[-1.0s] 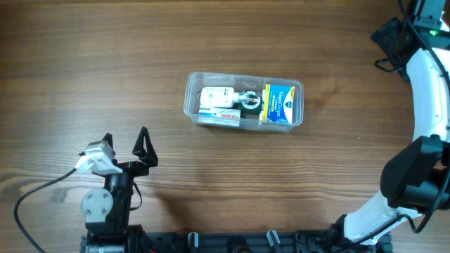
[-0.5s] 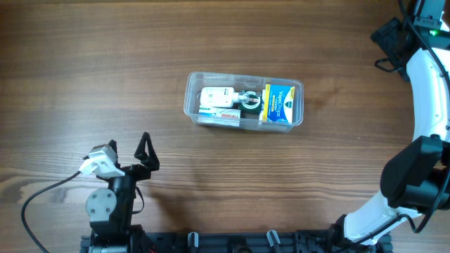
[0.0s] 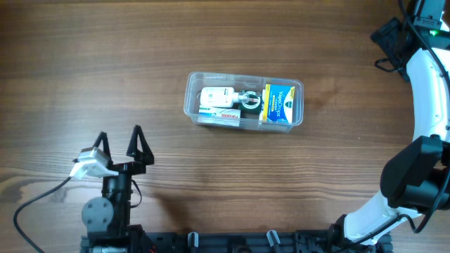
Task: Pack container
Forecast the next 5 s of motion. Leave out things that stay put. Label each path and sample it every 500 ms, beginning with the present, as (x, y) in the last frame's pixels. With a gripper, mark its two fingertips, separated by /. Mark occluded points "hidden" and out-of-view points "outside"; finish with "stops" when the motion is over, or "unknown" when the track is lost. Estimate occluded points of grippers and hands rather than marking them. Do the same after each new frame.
robot's left gripper: (105, 133)/(137, 126) (107, 130)/(139, 125) (114, 138)/(144, 130) stops
robot's right gripper: (383, 37)/(406, 65) (383, 37)/(406, 65) (383, 37)/(406, 65) (383, 37)/(406, 65) (435, 35)/outside (368, 105)/(411, 111) (351, 118)/(393, 121) (336, 125)/(373, 130) stops

